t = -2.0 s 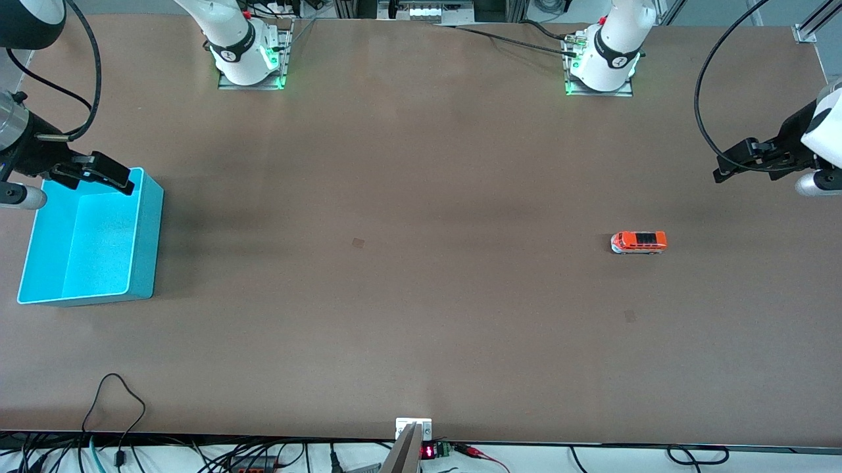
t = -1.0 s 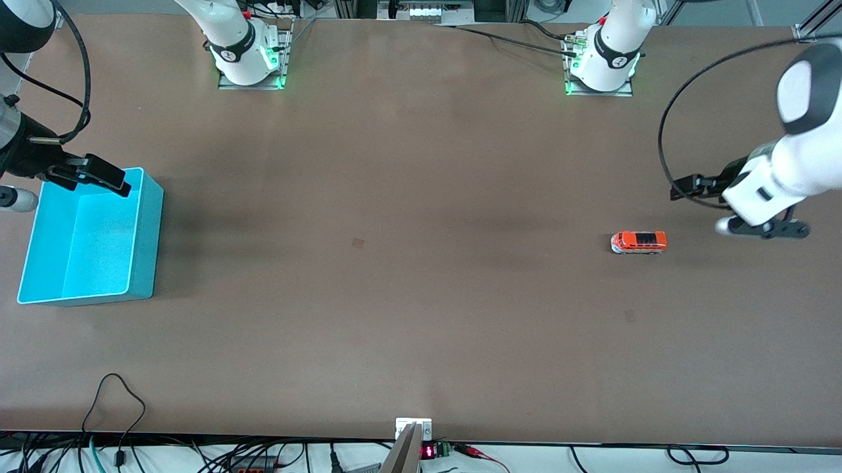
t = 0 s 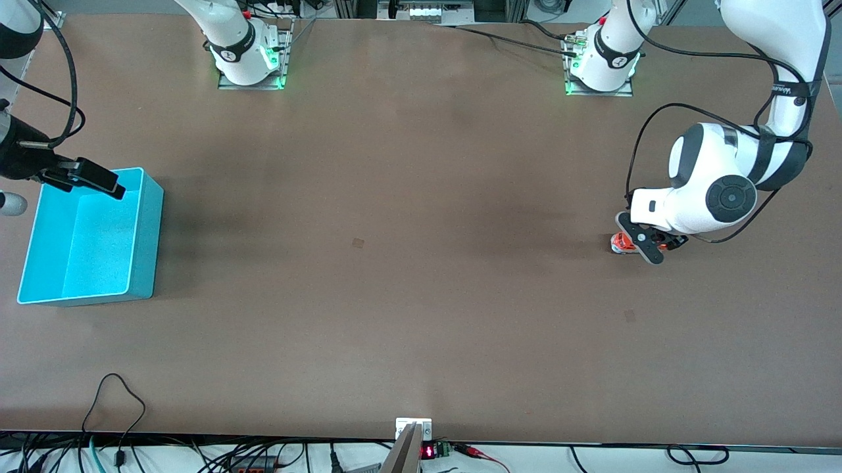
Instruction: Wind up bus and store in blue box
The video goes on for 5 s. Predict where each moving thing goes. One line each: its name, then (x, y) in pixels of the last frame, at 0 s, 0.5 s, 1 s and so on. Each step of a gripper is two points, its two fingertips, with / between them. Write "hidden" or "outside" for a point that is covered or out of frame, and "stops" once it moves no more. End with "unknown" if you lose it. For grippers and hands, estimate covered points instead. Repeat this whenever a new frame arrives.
orange toy bus: (638, 242) (638, 242) (638, 242) (638, 242) (638, 242) (638, 242) (638, 242) (650, 243) (661, 243) (671, 242) (672, 241)
robot's left gripper: (631, 207)/(655, 236) (636, 221)/(645, 256) (637, 219)/(644, 253) (637, 225)/(645, 257) (633, 232)/(638, 252) (635, 233)/(638, 251) (635, 233)/(638, 251) (646, 233)/(650, 251) (685, 233)/(689, 251) (710, 233)/(714, 253) (731, 221)/(735, 256)

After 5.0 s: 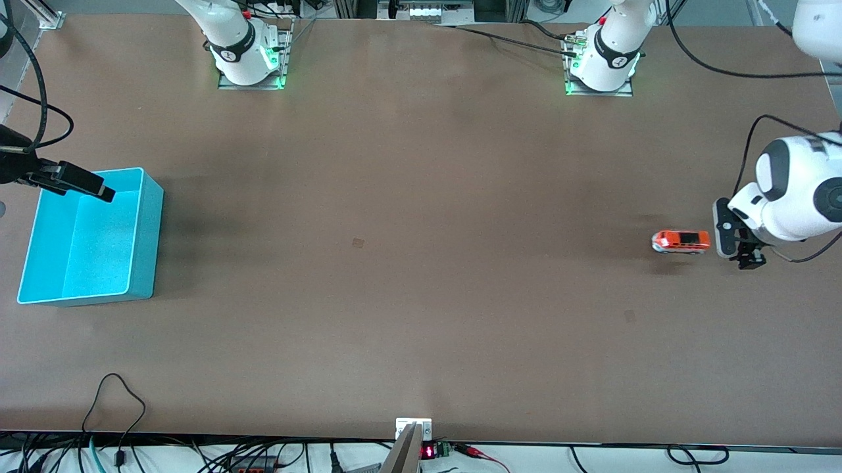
orange toy bus: (680, 242) (580, 238) (440, 234) (314, 229) (199, 225) (187, 225) stops
robot's left gripper: (727, 223)/(732, 257) (718, 208)/(723, 247) (693, 222)/(707, 261) (683, 237)/(718, 272) (704, 245)/(753, 267) (730, 228)/(782, 229) (729, 209)/(780, 206) (724, 192)/(774, 189) (721, 191)/(771, 188) (723, 192)/(773, 190) (715, 188)/(765, 188)
robot's right gripper: (68, 191)/(110, 197) (68, 191)/(110, 197) (65, 190)/(107, 197) (62, 190)/(103, 197) (63, 190)/(105, 197) (66, 191)/(107, 197) (77, 194)/(119, 200) (97, 196)/(139, 199) (141, 199)/(181, 199) (148, 194)/(184, 180) (154, 216)/(177, 185)

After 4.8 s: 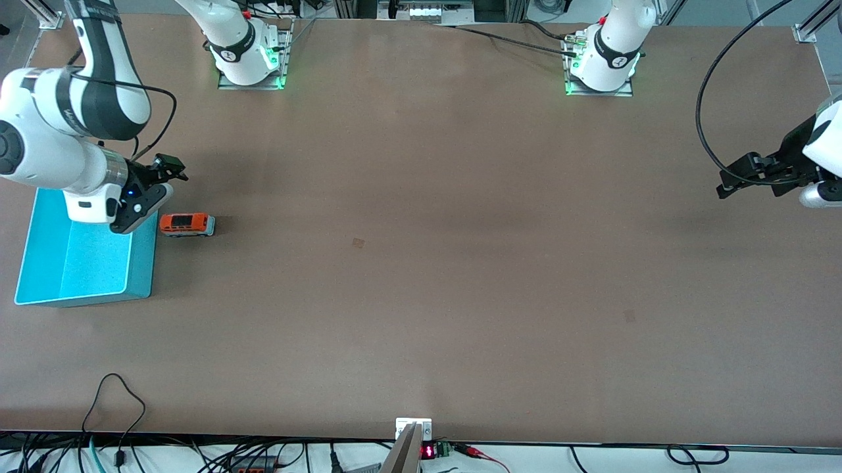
orange toy bus: (187, 225) (187, 225) (187, 225) (187, 225) (188, 225) (166, 227) (131, 232) (100, 221) (94, 211) (102, 213) (104, 212)
robot's left gripper: (721, 194)/(772, 192) (716, 177)/(766, 176) (704, 188)/(752, 190) (687, 221)/(735, 225) (751, 204)/(803, 203) (704, 201)/(758, 202) (727, 200)/(781, 198) (715, 202)/(769, 200) (723, 196)/(777, 194) (719, 186)/(773, 185) (720, 180)/(774, 178)
robot's right gripper: (152, 204)/(182, 178) (165, 227)/(176, 193) (173, 237)/(178, 204) (185, 243)/(189, 211) (188, 236)/(192, 218) (184, 241)/(193, 223) (143, 246)/(162, 231) (86, 228)/(109, 221) (88, 214)/(109, 211) (97, 219)/(117, 217) (70, 231)/(108, 227)

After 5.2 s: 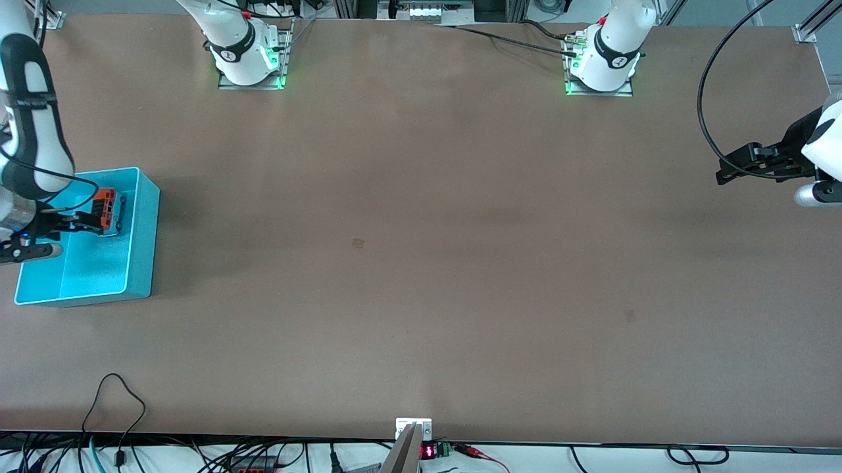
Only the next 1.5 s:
robot's right gripper: (61, 236)/(100, 230) (27, 235)/(77, 223) (74, 200)/(126, 192) (88, 189)/(140, 180)

